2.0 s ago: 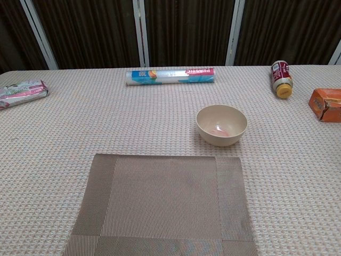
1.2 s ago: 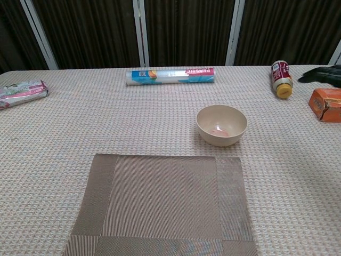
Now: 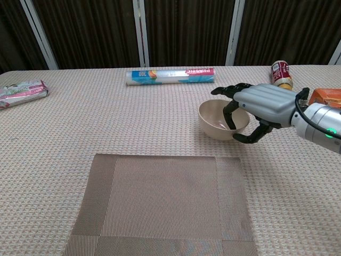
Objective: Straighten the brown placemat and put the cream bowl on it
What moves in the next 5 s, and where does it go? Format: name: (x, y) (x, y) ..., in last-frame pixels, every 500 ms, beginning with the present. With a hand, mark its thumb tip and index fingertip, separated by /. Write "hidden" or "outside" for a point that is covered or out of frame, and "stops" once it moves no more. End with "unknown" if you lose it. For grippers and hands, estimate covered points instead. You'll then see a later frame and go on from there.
cream bowl: (224, 119) (274, 101) (320, 126) (334, 127) (340, 125) stops
left robot hand: outside outside outside outside outside outside outside (43, 233)/(62, 209) (49, 255)/(66, 244) (57, 255)/(73, 249) (65, 255)/(78, 253)
right robot hand: (234, 136)/(233, 129) (290, 119)/(289, 112) (340, 145)/(340, 138) (340, 144)/(340, 135) (340, 141)/(340, 132) outside outside outside outside outside outside

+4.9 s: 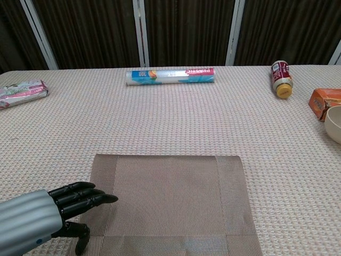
brown placemat: (166, 209) (166, 209) (166, 209) (166, 208) (169, 206) (160, 197) (152, 172) (144, 178) stops
left robot hand: (65, 255)/(78, 253) (64, 255)/(76, 252) (71, 255)/(80, 255) (76, 253)/(82, 253) (84, 241)/(88, 238) (111, 136)/(113, 132) (89, 75)/(89, 70) (48, 97)/(50, 53) outside outside outside
right robot hand: outside outside outside outside outside outside outside outside (340, 155)/(295, 108) (295, 227)/(227, 175) (257, 244)/(191, 197)

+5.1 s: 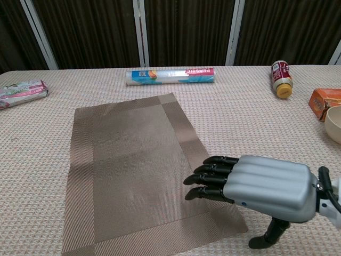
brown placemat: (144, 178) (144, 177) (142, 176) (140, 171) (143, 170) (146, 172) (145, 177) (186, 189) (232, 174) (225, 158) (217, 158)
right robot hand: (250, 244)/(186, 198) (239, 236)/(180, 193) (233, 228)/(180, 191) (230, 214)/(189, 186) (235, 210)/(201, 188) (232, 205)/(216, 196) (227, 205)/(222, 204) (289, 206)/(283, 206) (309, 132)/(304, 130) (291, 101)/(285, 98) (296, 89)/(242, 57)

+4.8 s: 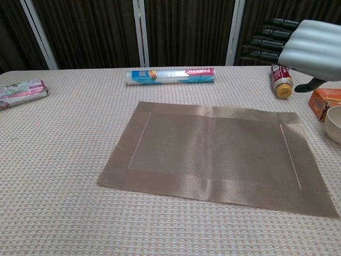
brown placemat: (217, 158) (217, 158) (217, 158) (217, 158) (220, 158) (222, 157) (223, 157) (223, 157) (224, 158) (217, 168) (197, 188)
left robot hand: outside outside (39, 157)/(70, 114) (81, 169)/(104, 141) (99, 172)/(119, 151) (108, 173)/(128, 157) (111, 175)/(128, 164) (115, 174)/(125, 168) (119, 172)/(123, 170) (110, 191)/(115, 189) (85, 232)/(92, 230)

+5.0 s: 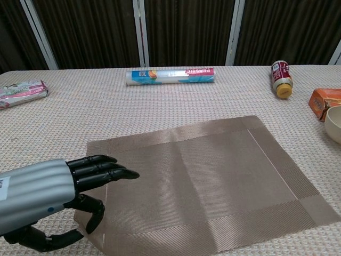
cream bowl: (340, 125) (340, 125) (340, 125) (340, 125) (340, 125) (340, 125) (340, 124) (321, 121) (264, 108) (191, 129) (158, 146)
brown placemat: (195, 189) (182, 191) (174, 194) stops
left robot hand: (82, 233)/(89, 231) (58, 215)/(68, 211) (28, 227)/(78, 168) outside outside outside outside outside outside outside outside
right robot hand: outside outside outside outside outside (340, 140)/(340, 123) (340, 136)/(340, 129) (338, 121)/(332, 117) (292, 110)/(282, 104) (215, 129)/(205, 122) (179, 145)/(170, 139)

